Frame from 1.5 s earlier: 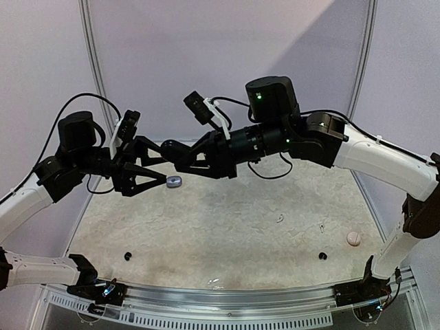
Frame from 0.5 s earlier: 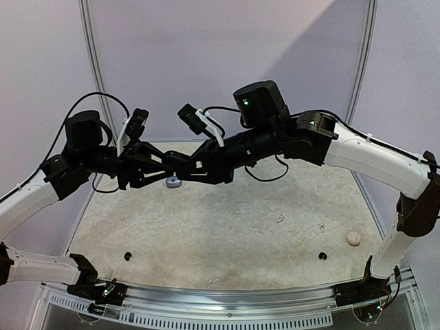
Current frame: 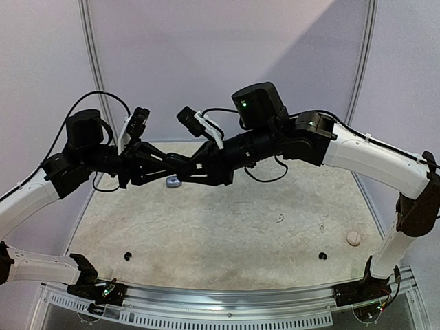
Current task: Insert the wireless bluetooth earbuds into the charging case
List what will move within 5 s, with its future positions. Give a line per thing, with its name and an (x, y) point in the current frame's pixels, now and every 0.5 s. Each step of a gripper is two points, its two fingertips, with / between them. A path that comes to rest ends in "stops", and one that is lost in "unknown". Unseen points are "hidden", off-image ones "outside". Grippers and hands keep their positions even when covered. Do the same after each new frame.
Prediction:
black charging case: (179, 164) (177, 159) (176, 155) (174, 153) (173, 153) (173, 153) (174, 154) (178, 149) (182, 138) (183, 129) (175, 124)
robot's left gripper: (176, 164)/(174, 169) (167, 156)/(168, 166) (172, 155)/(174, 159) (169, 152)/(170, 155) (168, 152)/(170, 155) (168, 152)/(169, 155) (168, 152)/(170, 155) (168, 151)/(170, 154) (167, 138)/(172, 162) (170, 152)/(171, 178) (169, 131)/(164, 143)
robot's right gripper: (179, 178)/(182, 173) (188, 175)/(204, 160) (177, 140)/(198, 137) (172, 146)/(185, 145) (172, 149)/(179, 149) (173, 147)/(178, 149) (172, 147)/(177, 150) (171, 148)/(173, 150) (175, 155)/(178, 156) (180, 127)/(184, 124) (172, 122)/(176, 118)

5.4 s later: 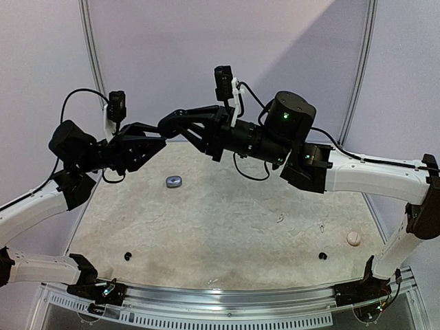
black charging case: (174, 124) (173, 125) (176, 130) (180, 150) (181, 169) (180, 181) (180, 176) (179, 166) (177, 155) stops
robot's left gripper: (169, 132)/(164, 141) (171, 133)/(167, 139) (172, 135)/(170, 140) (176, 147)/(174, 153) (174, 175)/(173, 182) (173, 182)/(171, 189) (173, 174)/(169, 191) (172, 158)/(169, 168) (170, 156)/(168, 162) stops
robot's right gripper: (172, 121)/(176, 116) (171, 122)/(175, 118) (172, 126)/(175, 122) (174, 154)/(186, 140) (188, 168)/(199, 147) (181, 187)/(186, 174) (181, 183)/(183, 177) (182, 166)/(184, 159) stops

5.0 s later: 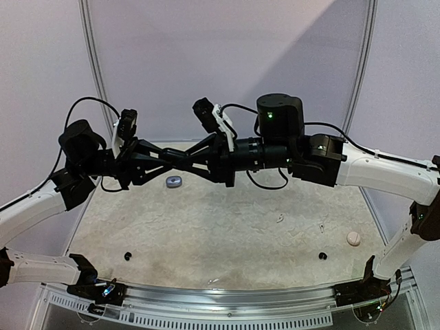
robot's left gripper: (174, 157)/(171, 164) (175, 161)/(174, 168) (175, 168)/(173, 175) (175, 161)/(173, 168) (175, 160)/(174, 165) (175, 160)/(174, 165) stops
robot's right gripper: (179, 165)/(182, 158) (179, 164)/(188, 153) (184, 155)/(193, 146) (183, 158)/(193, 147) (186, 142)/(199, 131) (233, 134)/(250, 132) (324, 227)/(333, 229) (327, 247)/(333, 249) (324, 250)/(327, 251) (326, 251)/(330, 253) (325, 253)/(328, 254)

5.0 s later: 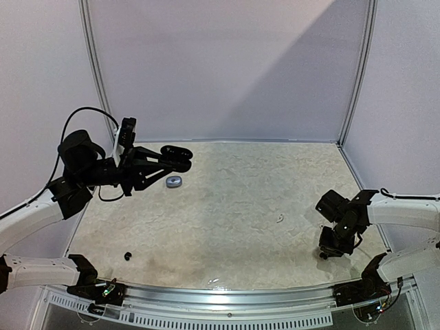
black earbud: (323, 256) (322, 256) (319, 256) (313, 257) (306, 259) (300, 260) (291, 263) (279, 266) (270, 249) (261, 220) (206, 149)
robot's right gripper: (325, 253)/(328, 254) (323, 255)/(325, 255) (320, 255)/(324, 256) (313, 257)/(317, 258) (306, 260)/(307, 260) (302, 260)/(304, 260) (294, 262)/(299, 262) (277, 266)/(282, 266) (273, 268)/(276, 268) (260, 226)/(263, 226) (206, 142)/(207, 141)

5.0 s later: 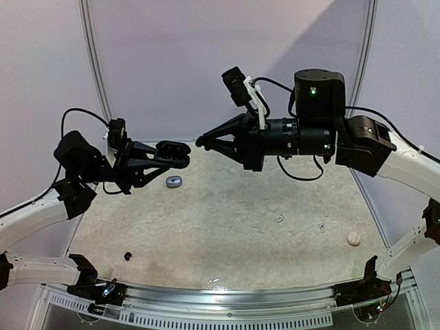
black earbud: (200, 142) (169, 150) (161, 144) (155, 157) (154, 161) (156, 159) (158, 158) (160, 158) (162, 161) (163, 161) (162, 156)
robot's right gripper: (202, 141)/(203, 139) (177, 148)/(177, 146) (167, 144)/(168, 142) (156, 159)/(156, 157) (158, 160)/(158, 158) (159, 157)/(159, 155) (162, 155)/(163, 152) (164, 156)/(166, 151) (164, 161)/(168, 149) (163, 162)/(168, 145) (161, 152)/(165, 142)

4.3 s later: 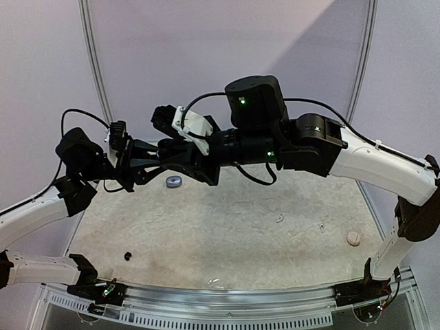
black charging case: (175, 153) (175, 154) (175, 156) (175, 157) (176, 159) (177, 160) (176, 160) (176, 159) (176, 159) (177, 164) (176, 164)
black earbud: (163, 163) (162, 158) (162, 153) (162, 149) (164, 152) (164, 153) (164, 153) (164, 156) (165, 158) (165, 158) (169, 151)
robot's left gripper: (171, 154)/(170, 163) (171, 154)/(169, 162) (171, 155)/(169, 163) (171, 157)/(170, 165) (173, 160)/(171, 167) (174, 161)/(172, 169) (173, 161)/(172, 169) (173, 160)/(172, 169) (173, 161)/(172, 169) (173, 165)/(172, 174) (173, 164)/(172, 173)
robot's right gripper: (163, 163)/(168, 147) (160, 157)/(166, 140) (163, 150)/(164, 146) (165, 150)/(166, 149) (166, 154)/(166, 153) (166, 157)/(167, 154) (165, 156)/(166, 151) (165, 160)/(167, 152) (168, 161)/(168, 158) (168, 160)/(168, 159) (174, 151)/(174, 149)

